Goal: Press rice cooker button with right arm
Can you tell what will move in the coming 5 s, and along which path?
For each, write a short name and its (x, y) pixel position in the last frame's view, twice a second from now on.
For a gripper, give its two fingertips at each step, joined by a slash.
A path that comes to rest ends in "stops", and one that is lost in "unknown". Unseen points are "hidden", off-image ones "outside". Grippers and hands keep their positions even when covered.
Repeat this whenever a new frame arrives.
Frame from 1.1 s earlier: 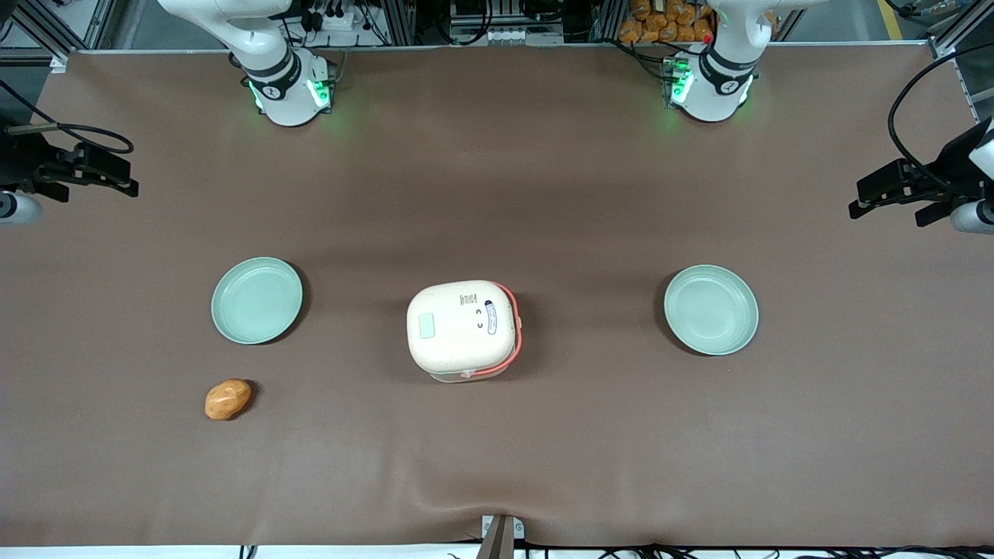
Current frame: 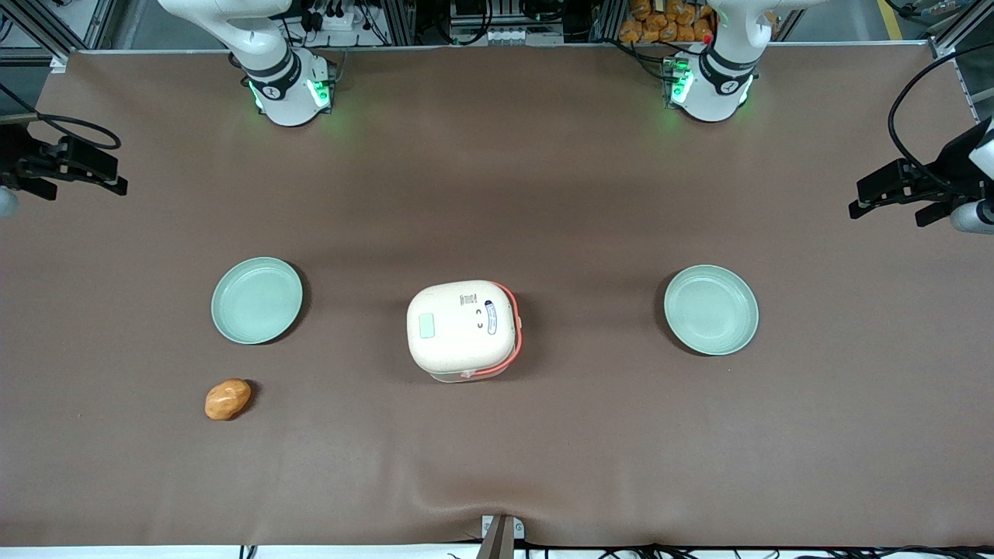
gripper: (61, 194)/(126, 189) (58, 194)/(123, 190) (121, 219)/(174, 209) (284, 260)/(296, 256) (387, 286)/(388, 286) (413, 315)/(414, 315) (423, 327)/(423, 326) stops

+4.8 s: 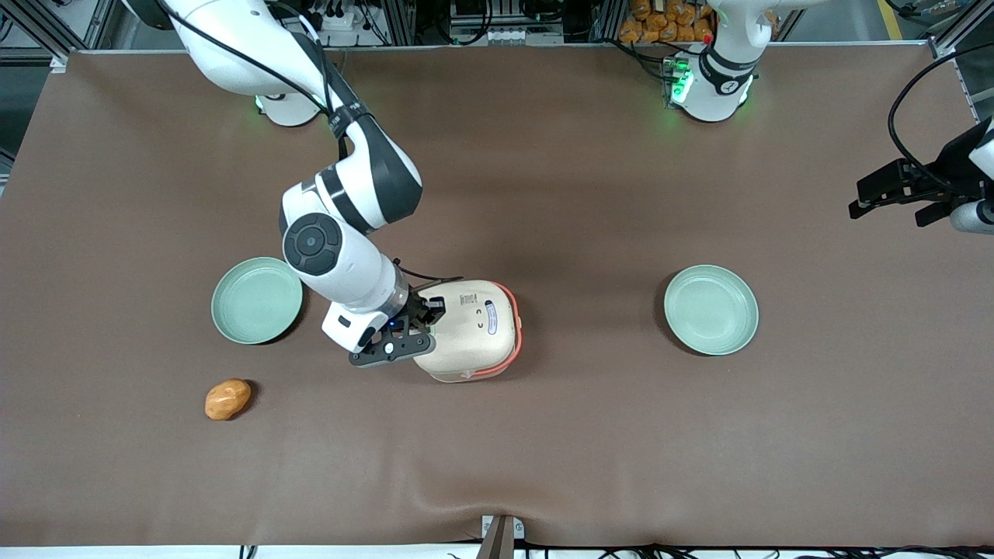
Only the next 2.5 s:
gripper: (426, 329)/(427, 328) (429, 310)/(437, 308) (391, 271)/(419, 264) (231, 229)/(290, 218) (101, 218)/(163, 217) (45, 214)/(106, 215)

